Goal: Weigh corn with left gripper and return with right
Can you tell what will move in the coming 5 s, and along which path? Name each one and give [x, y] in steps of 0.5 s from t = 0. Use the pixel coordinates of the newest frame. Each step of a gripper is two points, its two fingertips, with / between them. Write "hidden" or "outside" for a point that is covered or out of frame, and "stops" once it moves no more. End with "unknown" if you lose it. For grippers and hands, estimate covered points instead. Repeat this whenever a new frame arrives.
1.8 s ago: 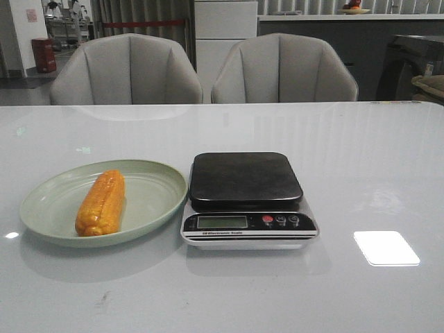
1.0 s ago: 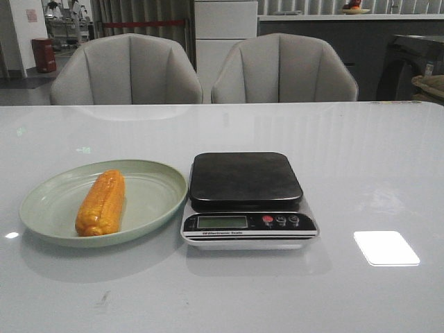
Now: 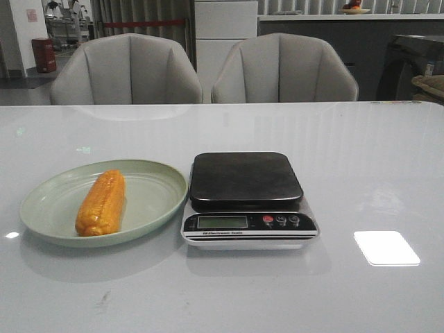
orange corn cob: [101, 203] [101, 203] [101, 203] [101, 203] [101, 203] [114, 197] [165, 158] [217, 119] [235, 142] [238, 166] [239, 170]
robot's left gripper: outside outside outside outside [66, 188]/[109, 191] [108, 217]/[136, 219] [154, 163]/[174, 163] [225, 130]/[247, 127] [238, 161]/[259, 156] [241, 172]/[278, 162] [205, 119]/[244, 111]

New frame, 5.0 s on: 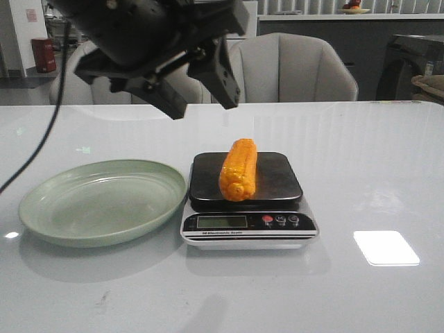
orange corn cob: [239, 170] [239, 170] [239, 170] [239, 170] [239, 170] [239, 170] [239, 170] [239, 170] [239, 170] [239, 170] [206, 178]
robot's left gripper: [200, 117]/[240, 109] [45, 51]/[83, 40] outside outside stops
robot's right gripper: outside outside outside outside outside outside outside [367, 104]/[426, 98] [229, 94]/[285, 100] [218, 171]/[270, 174] [209, 172]/[245, 175]

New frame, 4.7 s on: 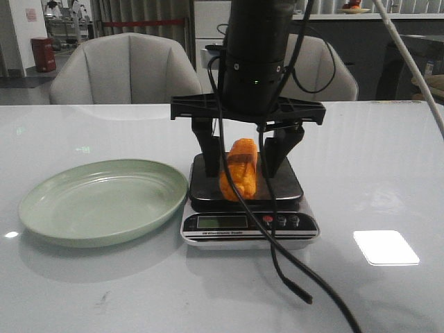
orange corn cob: [239, 170] [185, 183] [131, 196] [100, 203] stops
robot's right gripper: [216, 181]/[262, 184] [164, 153]/[201, 161] [77, 206]/[119, 214] [81, 177]/[128, 191] [201, 93]/[244, 101] [362, 65]/[404, 70] outside outside outside stops

